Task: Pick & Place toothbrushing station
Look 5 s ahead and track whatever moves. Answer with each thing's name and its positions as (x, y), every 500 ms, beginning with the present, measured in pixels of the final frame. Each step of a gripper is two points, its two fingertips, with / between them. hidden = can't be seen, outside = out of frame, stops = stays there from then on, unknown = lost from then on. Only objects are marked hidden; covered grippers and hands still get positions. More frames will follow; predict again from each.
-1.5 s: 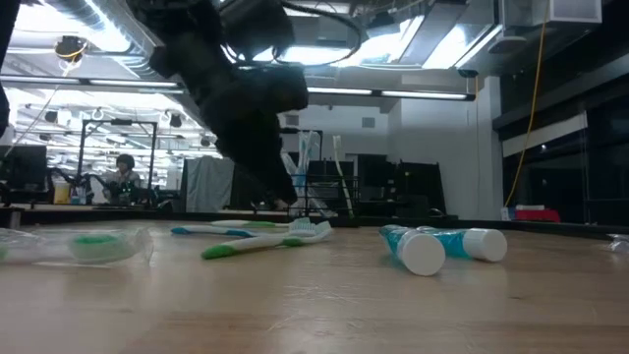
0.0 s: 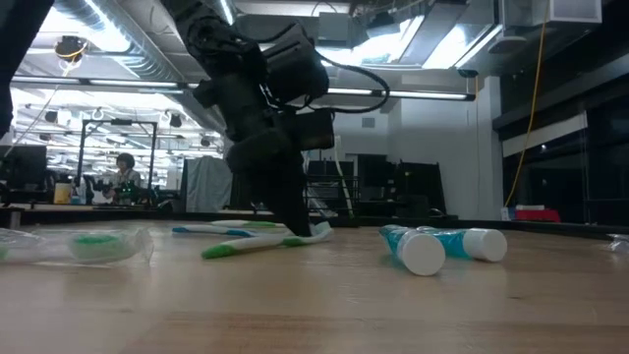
blue and white toothbrush: (246, 231) (266, 178) (287, 125) (299, 107) (296, 140) (294, 169) (296, 173) (296, 173) (296, 173) (296, 173) hidden
robot's left gripper: (304, 242)/(302, 241) (317, 211)/(317, 211) (320, 63)/(321, 62) (321, 83)/(322, 82) (319, 107)/(320, 107) (298, 125)/(299, 124) (305, 137)/(308, 134) (297, 105)/(306, 98) (260, 143)/(268, 143) (274, 155)/(281, 144) (313, 206)/(326, 193)

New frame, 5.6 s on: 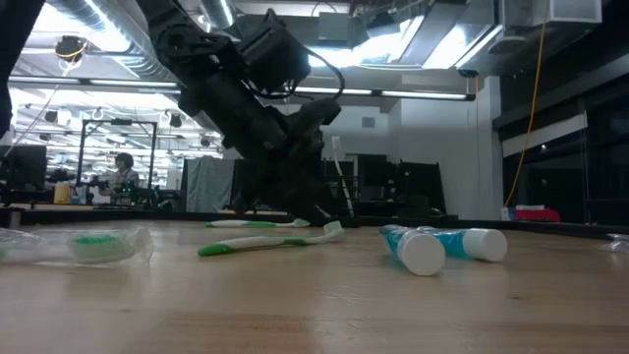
green and white toothbrush: (272, 240) (272, 240) (290, 229) (333, 195) (348, 166) (339, 137) (355, 132) (357, 143) (352, 159) (348, 176) (344, 190)
robot's left gripper: (323, 224)/(334, 215) (323, 224)/(331, 217) (350, 212)/(352, 210) (378, 161)/(378, 161) (362, 124)/(362, 124) (340, 99)/(340, 99) (350, 102)/(351, 102) (359, 108)/(359, 108) (360, 127)/(360, 127) (361, 136)/(364, 135) (365, 115)/(375, 111)

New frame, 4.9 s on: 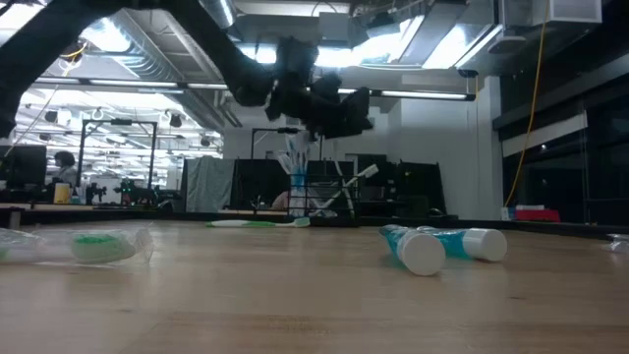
robot's left gripper: (364, 128)/(373, 124) (314, 89)/(320, 89) (272, 193)/(278, 196) (297, 200)/(304, 203) (305, 208)/(314, 209) (292, 208)/(300, 211) (296, 208)/(305, 208) (299, 218)/(308, 219) (302, 219)/(304, 219) (299, 222)/(299, 222) (282, 200)/(286, 204)

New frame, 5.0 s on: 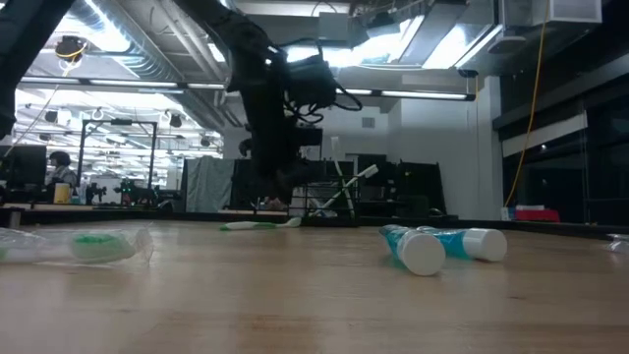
blue and white toothbrush: hidden (296, 173) (296, 173) (295, 176) (295, 196) (289, 213) stops
green and white toothbrush: (344, 190) (344, 190) (344, 190) (349, 190) (351, 216) (401, 229) (413, 231) stops
green and white toothbrush: (343, 178) (343, 178) (343, 178) (345, 179) (346, 203) (354, 221) stops
plastic-wrapped toothbrush: (306, 185) (306, 185) (306, 185) (304, 186) (294, 192) (284, 195) stops
wrapped blue toothbrush: hidden (304, 172) (304, 172) (302, 174) (299, 198) (288, 219) stops
robot's left gripper: (282, 200)/(286, 204) (267, 218)/(277, 220) (261, 230)/(269, 231) (249, 240)/(251, 240) (251, 229)/(253, 229) (257, 210)/(259, 210) (262, 139)/(268, 134) outside outside outside (318, 35)/(321, 34)

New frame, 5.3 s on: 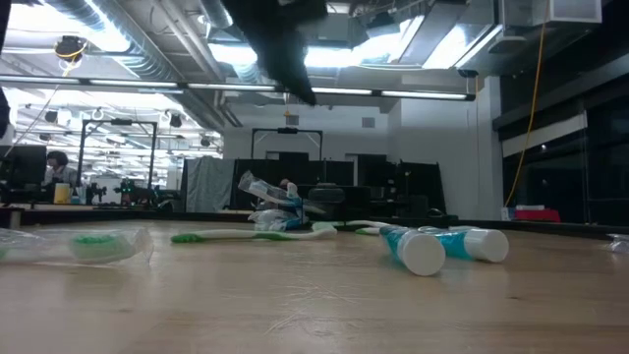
robot's left gripper: (311, 105)/(313, 107) (310, 157)/(309, 163) (318, 174)/(318, 180) (319, 174)/(320, 179) (319, 178)/(320, 184) (312, 176)/(314, 182) (306, 182)/(308, 188) (303, 176)/(305, 183) (304, 172)/(306, 179) (306, 177)/(309, 183) (300, 186)/(303, 191)

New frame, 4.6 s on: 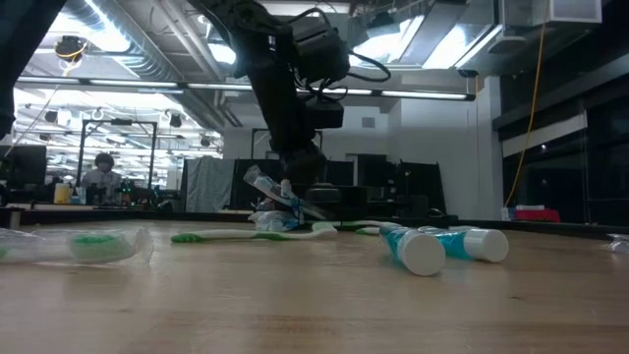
blue and white toothbrush: (288, 215) (284, 215) (283, 215) (289, 184) (290, 150) (281, 144) (274, 146) (273, 159) (278, 182) (287, 204) (289, 208)
green and white toothbrush: (356, 224) (356, 224) (354, 224) (357, 198) (352, 174) (340, 169) (332, 166) (332, 175) (337, 196) (343, 220) (344, 225)
black wire toothbrush holder: (327, 207) (324, 207) (323, 207) (321, 197) (318, 183) (312, 180) (307, 179) (307, 188) (313, 199) (322, 207) (324, 208)
plastic-wrapped toothbrush: (285, 194) (282, 194) (281, 194) (288, 178) (293, 159) (285, 155) (277, 155) (276, 165) (282, 181) (290, 196) (292, 200)
wrapped blue toothbrush: (285, 221) (281, 221) (280, 221) (286, 191) (286, 160) (278, 153) (270, 153) (270, 165) (274, 189) (279, 218) (280, 223)
robot's left gripper: (306, 179)/(309, 185) (301, 187)/(303, 191) (303, 190)/(303, 190) (298, 169)/(299, 169) (307, 139)/(307, 139) (294, 145)/(294, 144) (289, 145)/(289, 145) (289, 158)/(289, 158) (305, 144)/(306, 142) (304, 145)/(306, 142) (341, 126)/(342, 120)

